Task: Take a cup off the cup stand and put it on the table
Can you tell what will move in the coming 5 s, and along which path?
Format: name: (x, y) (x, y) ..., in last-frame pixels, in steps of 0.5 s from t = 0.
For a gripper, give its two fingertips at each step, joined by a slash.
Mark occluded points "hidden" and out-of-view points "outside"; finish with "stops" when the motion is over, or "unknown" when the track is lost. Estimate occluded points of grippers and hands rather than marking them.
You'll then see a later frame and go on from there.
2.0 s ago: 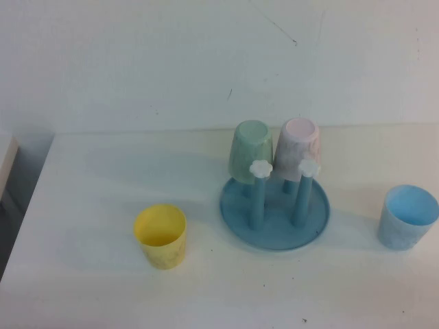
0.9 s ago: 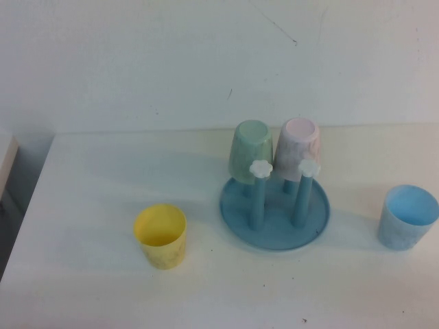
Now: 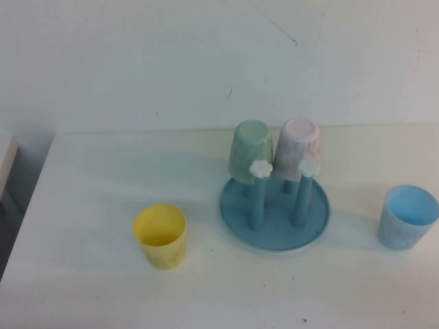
green plastic cup: (251, 152) (251, 152) (251, 152) (251, 152) (251, 152) (251, 152) (251, 152) (251, 152) (251, 152) (252, 153) (257, 125)
robot's left gripper: outside outside outside outside outside (64, 124)/(64, 124) (182, 112)/(184, 114) (221, 102)/(260, 122) (240, 122)/(277, 139) (239, 137)/(273, 153) (242, 122)/(273, 137)

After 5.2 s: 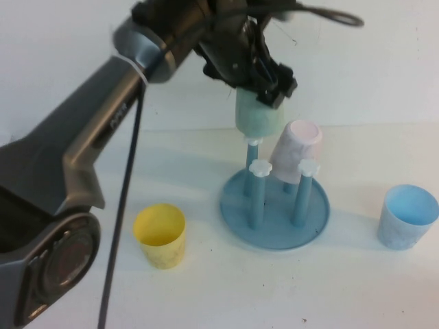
green plastic cup: (259, 106) (253, 165) (247, 225) (246, 226) (255, 137) (254, 140) (253, 143) (251, 143) (250, 139) (248, 137) (261, 144)
robot's left gripper: (242, 85)/(276, 100) (242, 43)/(284, 54) (208, 142)/(251, 153) (210, 245)/(254, 248) (225, 147)/(261, 120) (266, 156)/(290, 120) (234, 158)/(246, 119) (235, 159)/(246, 120) (233, 159)/(245, 119) (232, 155)/(243, 117) (232, 155)/(244, 117)
robot's right gripper: outside outside outside outside outside (376, 254)/(381, 242) (339, 210)/(343, 192) (276, 190)/(280, 157) (236, 159)/(237, 153) stops

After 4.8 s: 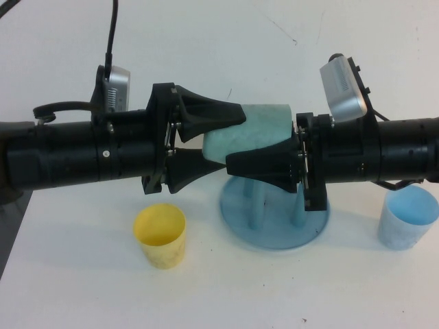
green plastic cup: (248, 136) (281, 157) (314, 178) (343, 205) (365, 240) (366, 228) (377, 241) (374, 247) stops
robot's left gripper: (231, 154)/(243, 116) (232, 159)/(247, 120) (170, 131)/(174, 95) (150, 150)/(151, 149) (39, 154)/(39, 154) (27, 229)/(27, 229) (36, 246)/(36, 246) (34, 245)/(34, 245) (25, 240)/(26, 240) (9, 267)/(9, 267) (49, 312)/(49, 312)
robot's right gripper: (236, 156)/(237, 151) (235, 156)/(236, 151) (263, 172)/(264, 168) (374, 240)/(373, 235) (382, 276)/(382, 272) (359, 248)/(360, 244) (369, 265)/(370, 261) (363, 271)/(368, 251) (376, 238)/(385, 220) (408, 240)/(420, 223) (418, 247)/(433, 234)

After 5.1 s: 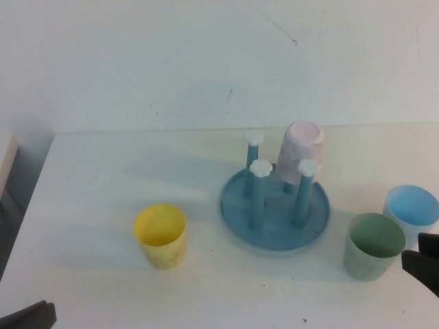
robot's left gripper: (51, 313)/(51, 313) (52, 313)/(52, 313) (52, 313)/(52, 313) (52, 313)/(52, 313) (52, 313)/(52, 313) (52, 313)/(52, 313) (52, 313)/(52, 313) (54, 316)/(54, 316) outside outside outside
robot's right gripper: (415, 247)/(431, 234) (414, 258)/(429, 245) outside outside outside outside stops

